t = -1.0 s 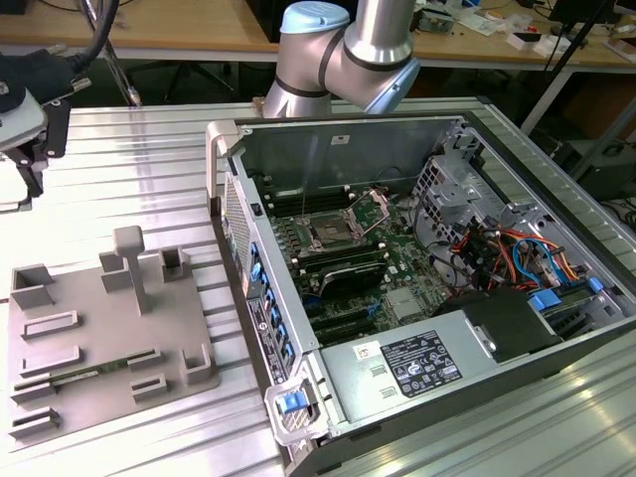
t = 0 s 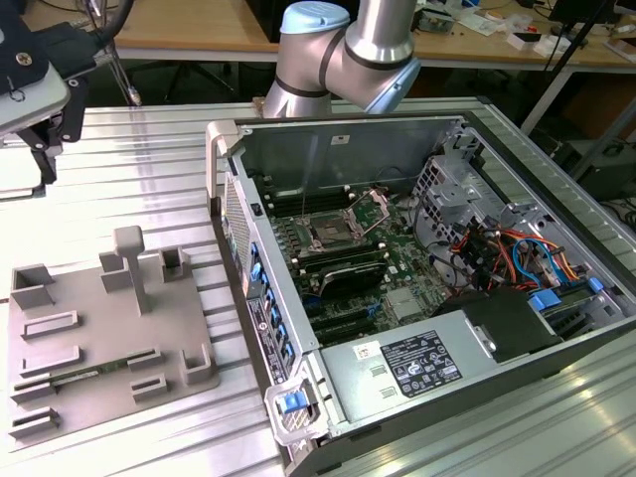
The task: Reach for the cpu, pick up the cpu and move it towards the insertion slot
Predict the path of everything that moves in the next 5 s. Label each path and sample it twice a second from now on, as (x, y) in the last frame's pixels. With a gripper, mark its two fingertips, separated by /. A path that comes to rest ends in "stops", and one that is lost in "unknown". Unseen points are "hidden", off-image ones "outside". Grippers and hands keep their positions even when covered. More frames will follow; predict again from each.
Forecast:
silver square CPU: (8, 174) (12, 174) (16, 175) (21, 175) (25, 176) (32, 176) (39, 175) (46, 175) (52, 175) (61, 174) (70, 174)
gripper: (48, 179)/outside (52, 179)/outside (55, 180)/outside (59, 180)/outside (64, 180)/outside (72, 180)/(5, 188) (78, 180)/(12, 187) (84, 180)/(18, 187) (90, 179)/(26, 187) (97, 179)/(33, 186) (105, 178)/(42, 186)

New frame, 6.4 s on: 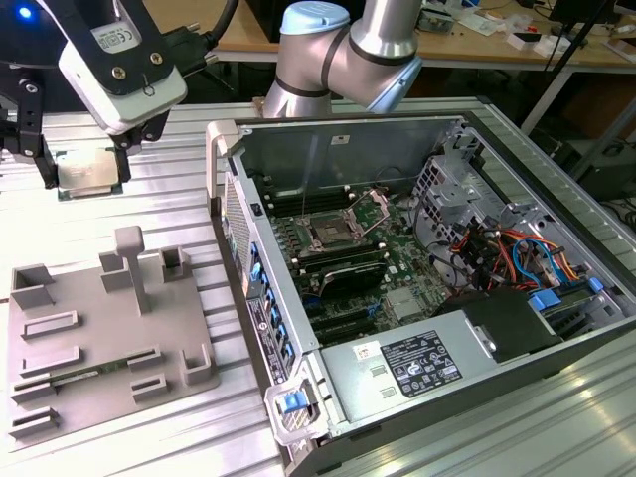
silver square CPU: (88, 173) (99, 172) (109, 172) (117, 171) (126, 170) (134, 169) (139, 169) (139, 169) (139, 170) (140, 173) (140, 175)
gripper: (124, 178)/(62, 185) (133, 177)/(73, 184) (141, 177)/(82, 184) (148, 176)/(90, 183) (158, 176)/(100, 182) (166, 175)/(109, 182) (169, 175)/(112, 181) (169, 175)/(112, 181) (169, 175)/(112, 182) (170, 179)/(113, 186) (170, 180)/(113, 187)

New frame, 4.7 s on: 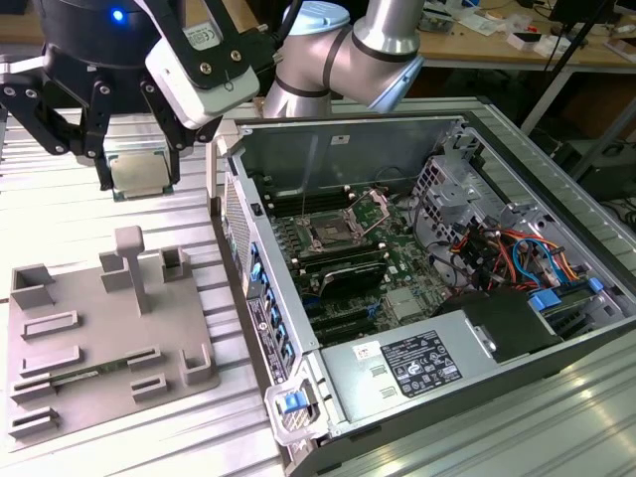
silver square CPU: (140, 175) (141, 175) (143, 175) (152, 174) (163, 173) (171, 172) (180, 172) (189, 171) (197, 171) (205, 170) (214, 169)
gripper: (170, 180)/(113, 187) (170, 180)/(113, 187) (173, 180)/(117, 187) (181, 179)/(126, 186) (190, 179)/(136, 185) (197, 178)/(143, 185) (205, 177)/(151, 184) (215, 176)/(163, 183) (222, 176)/(170, 182) (229, 175)/(178, 181) (238, 175)/(188, 181)

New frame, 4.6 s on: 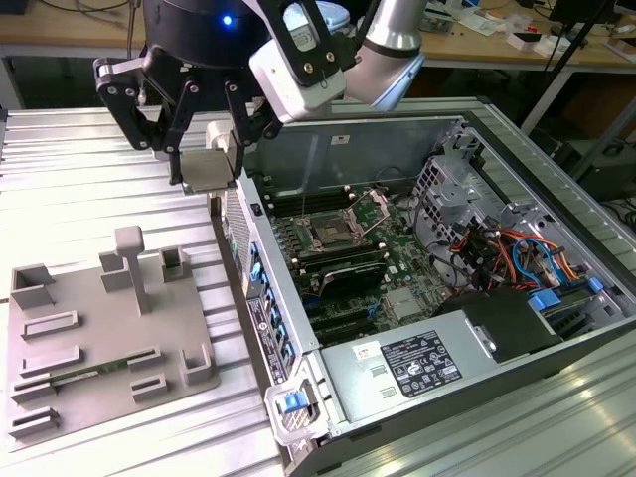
silver square CPU: (207, 170) (215, 169) (222, 169) (226, 169) (226, 169) (228, 169) (230, 169) (231, 169) (233, 168) stops
gripper: (230, 175)/(179, 181) (239, 175)/(190, 181) (245, 175)/(196, 181) (247, 174)/(198, 181) (248, 174)/(199, 180) (249, 174)/(201, 180) (251, 174)/(202, 180) (253, 174)/(204, 180) (254, 174)/(206, 180) stops

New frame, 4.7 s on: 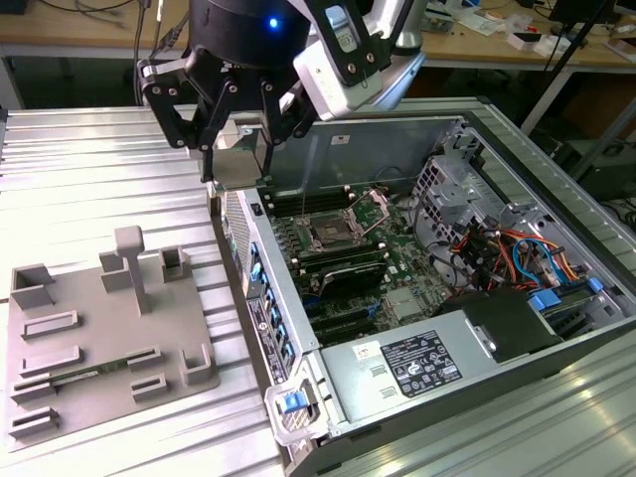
silver square CPU: (237, 168) (239, 168) (241, 168) (244, 168) (245, 168) (249, 167) (253, 167) (257, 167) (259, 167) stops
gripper: (257, 173)/(209, 179) (260, 173)/(212, 179) (262, 173)/(214, 179) (263, 173)/(216, 179) (266, 173)/(219, 178) (269, 172)/(222, 178) (272, 172)/(226, 178) (276, 172)/(230, 177) (279, 171)/(233, 177) stops

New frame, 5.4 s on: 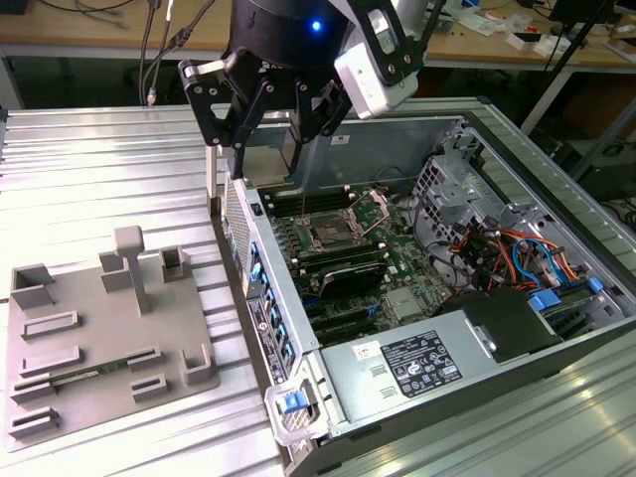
silver square CPU: (265, 166) (267, 166) (269, 166) (271, 166) (273, 166) (277, 166) (280, 165) (284, 165) (287, 165) (290, 164) (294, 164)
gripper: (284, 171)/(238, 177) (285, 171)/(240, 176) (288, 171)/(243, 176) (289, 171)/(244, 176) (291, 171)/(247, 176) (294, 170)/(250, 176) (298, 170)/(254, 176) (301, 170)/(258, 175) (305, 170)/(262, 175) (310, 170)/(267, 175) (312, 169)/(270, 175)

